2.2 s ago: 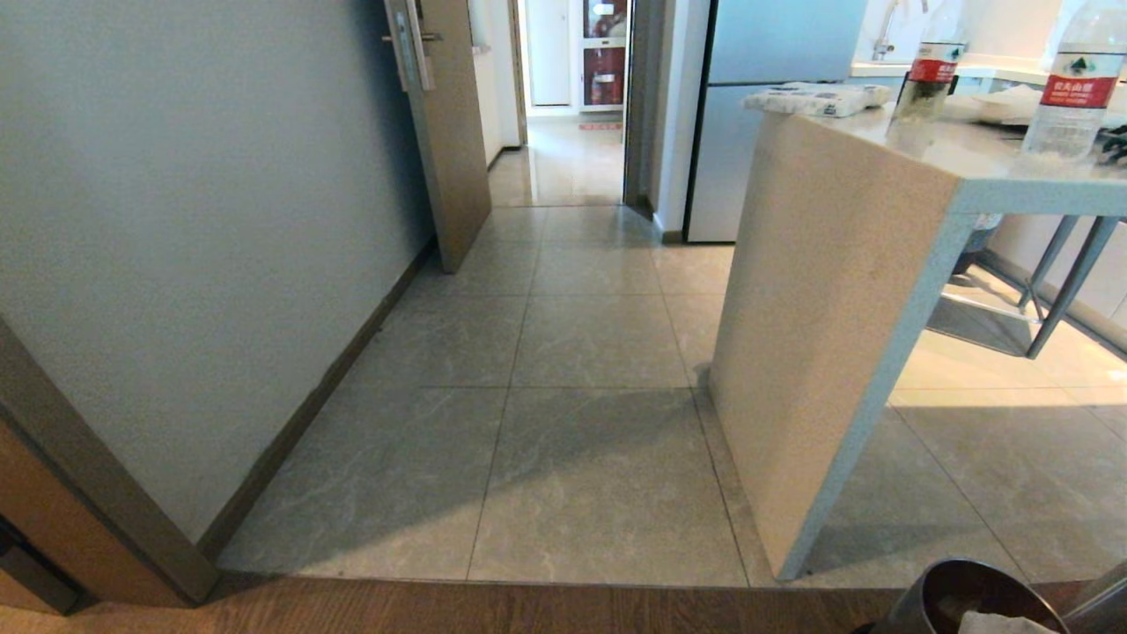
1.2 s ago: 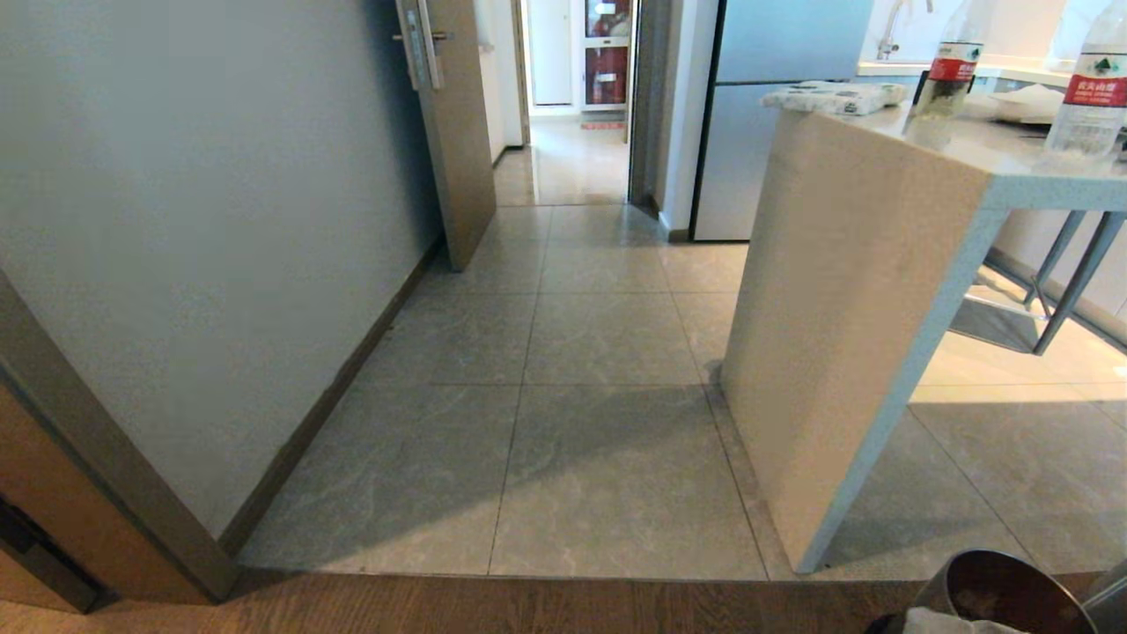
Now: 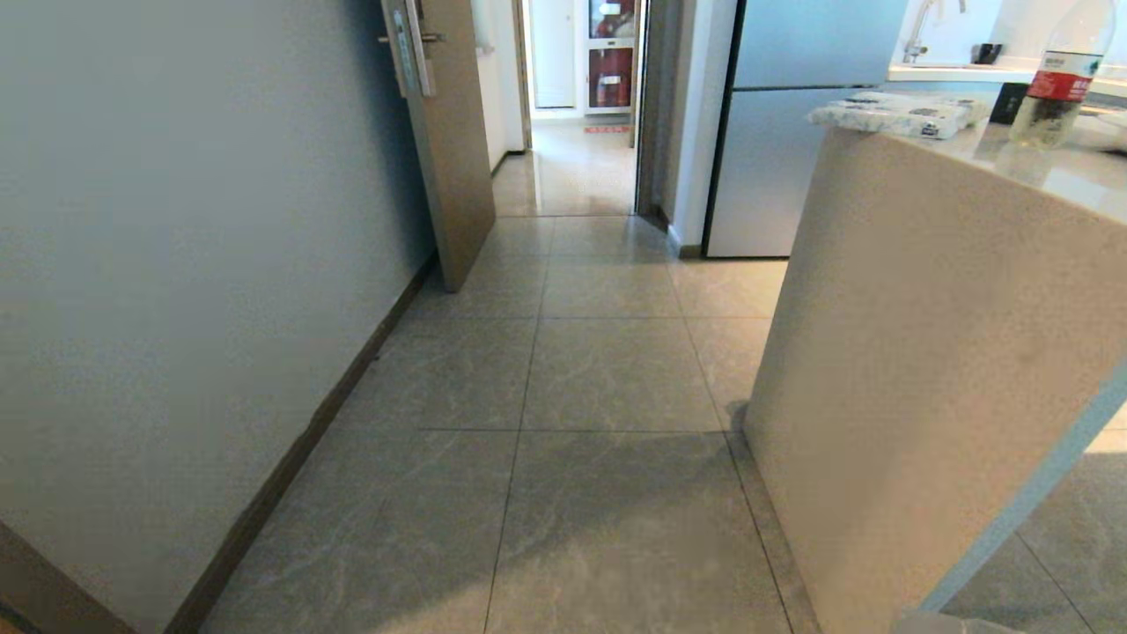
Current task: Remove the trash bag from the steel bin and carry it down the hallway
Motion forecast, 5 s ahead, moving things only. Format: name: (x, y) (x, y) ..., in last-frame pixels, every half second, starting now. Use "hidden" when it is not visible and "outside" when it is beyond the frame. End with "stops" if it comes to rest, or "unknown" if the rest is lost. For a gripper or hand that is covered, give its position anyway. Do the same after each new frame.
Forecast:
translucent plastic trash bag: (960, 625) (937, 622) (933, 624) (949, 617) (943, 619) (952, 621) stops

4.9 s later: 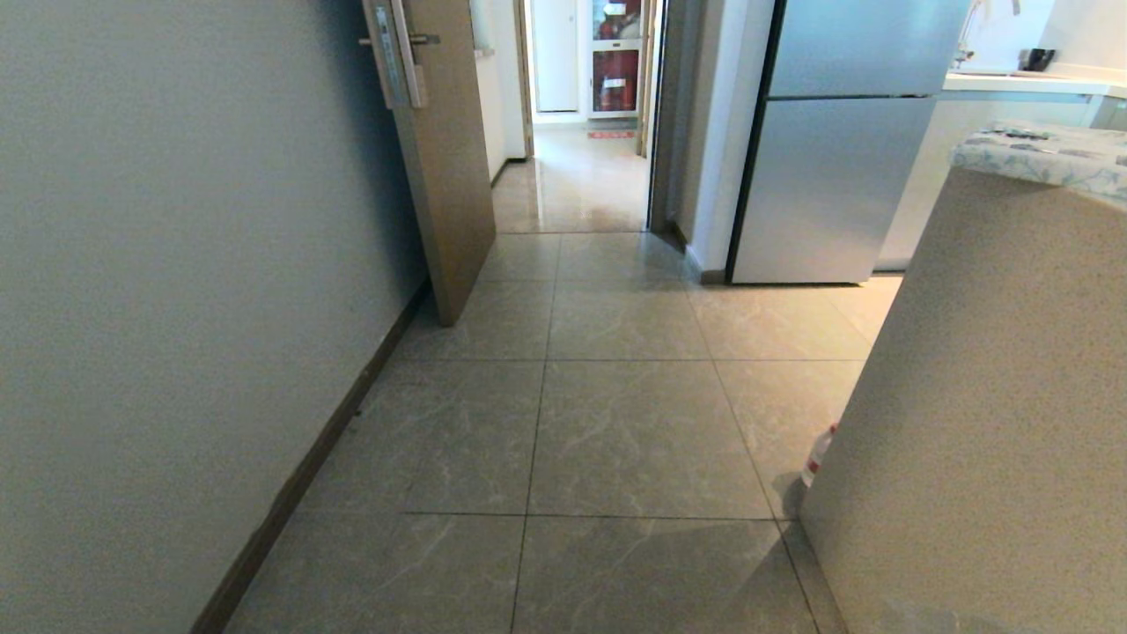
translucent plastic trash bag: (951, 623) (952, 622) (938, 620) (970, 611) (934, 617) (967, 618) (942, 621) (939, 617) (946, 620) (966, 619) (953, 617)

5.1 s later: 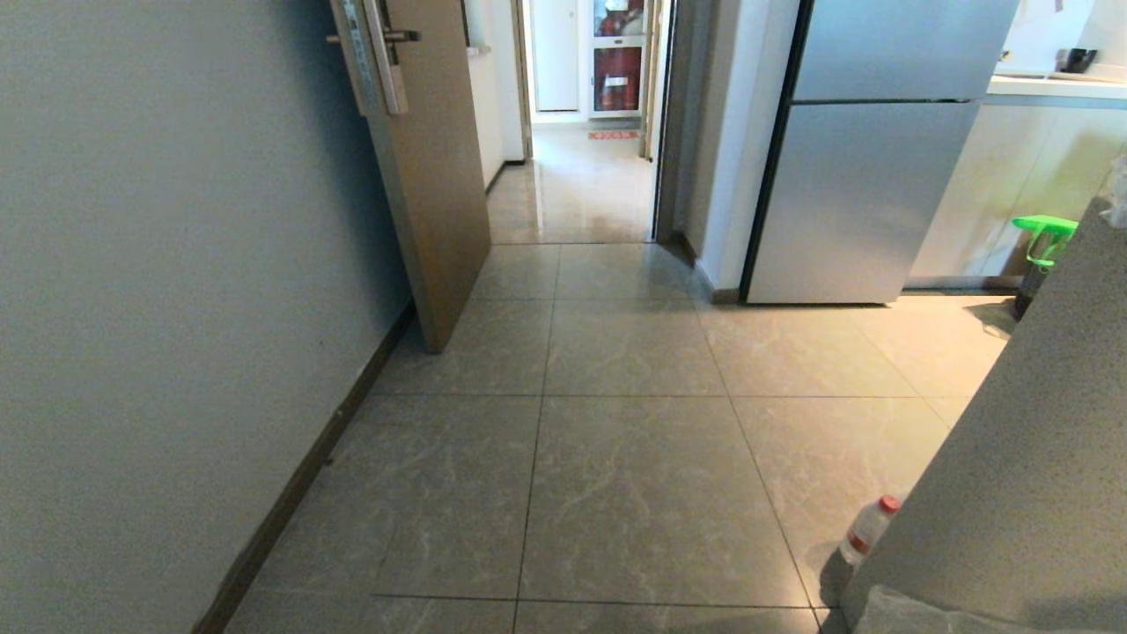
translucent plastic trash bag: (951, 616) (950, 620) (942, 618) (944, 619) (945, 620) (939, 621) (949, 619) (980, 614) (889, 625) (945, 618) (958, 620)

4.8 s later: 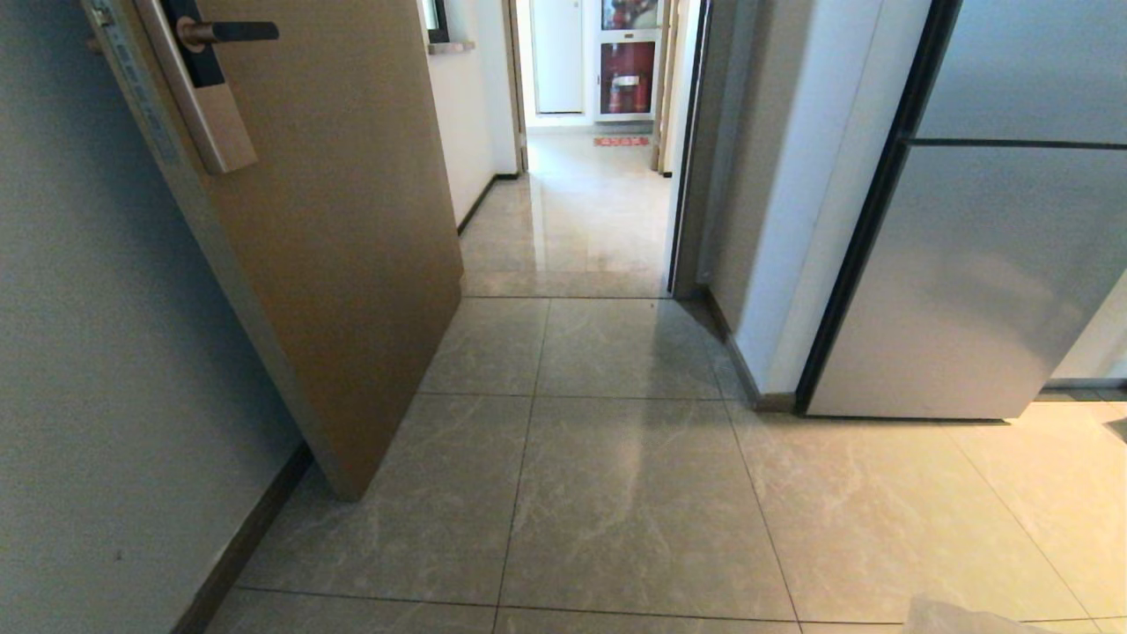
translucent plastic trash bag: (969, 620) (942, 621) (951, 620) (942, 619) (949, 620) (943, 618) stops

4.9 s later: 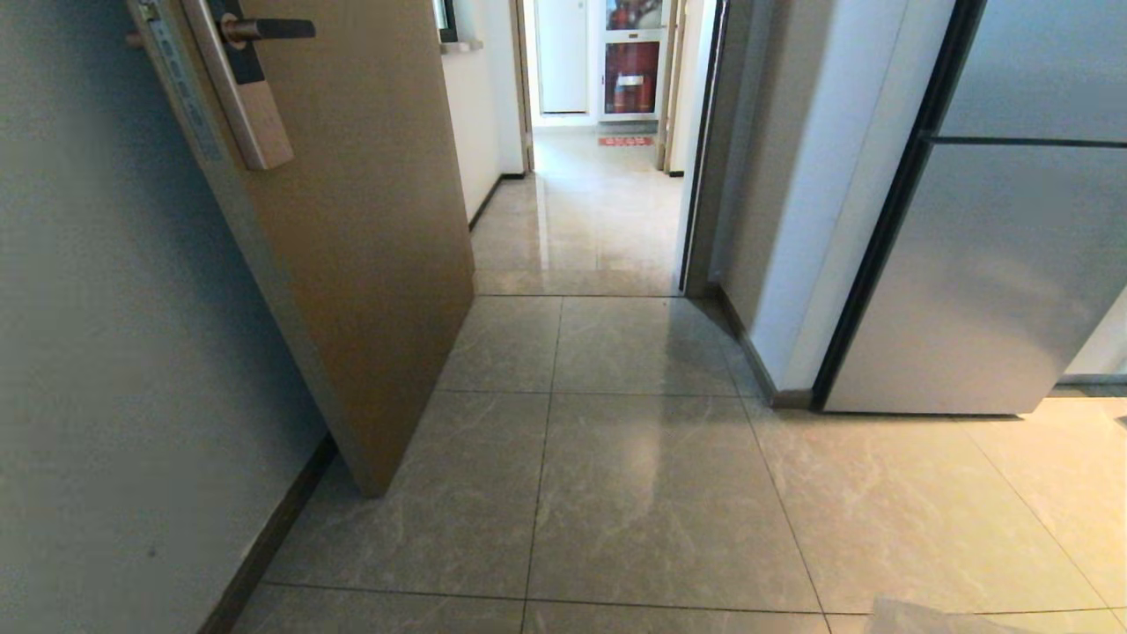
translucent plastic trash bag: (939, 622) (939, 621) (942, 616) (959, 620) (953, 620) (963, 622) (933, 621) (966, 622) (942, 620) (934, 620) (946, 625)

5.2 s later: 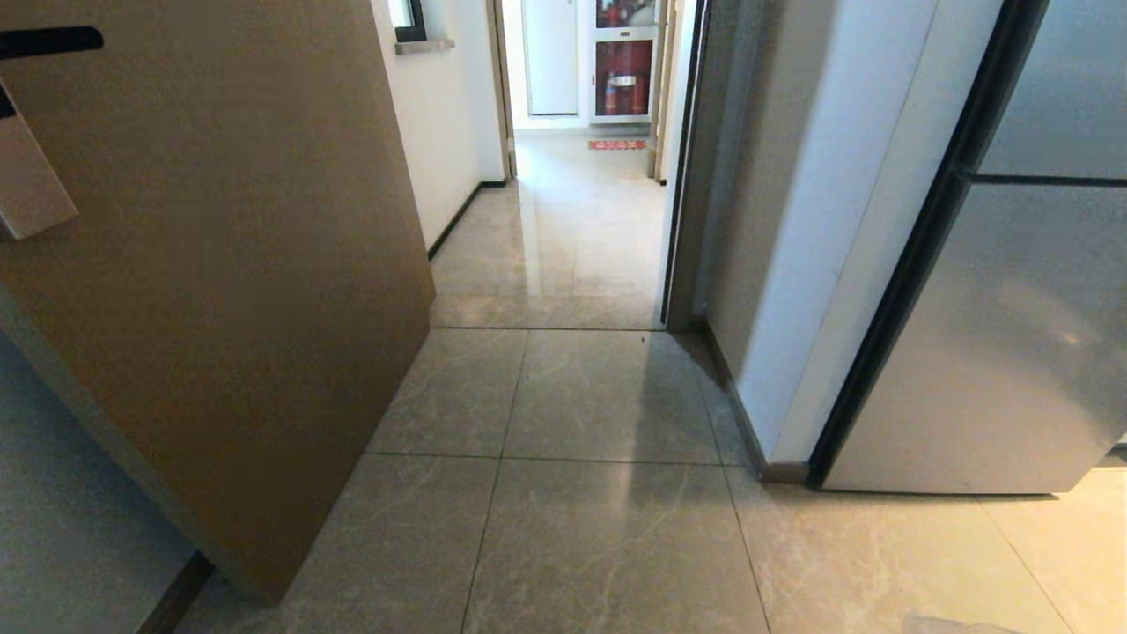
translucent plastic trash bag: (951, 627) (940, 621) (958, 619) (962, 621) (943, 622) (925, 622) (978, 614) (945, 623) (953, 617) stops

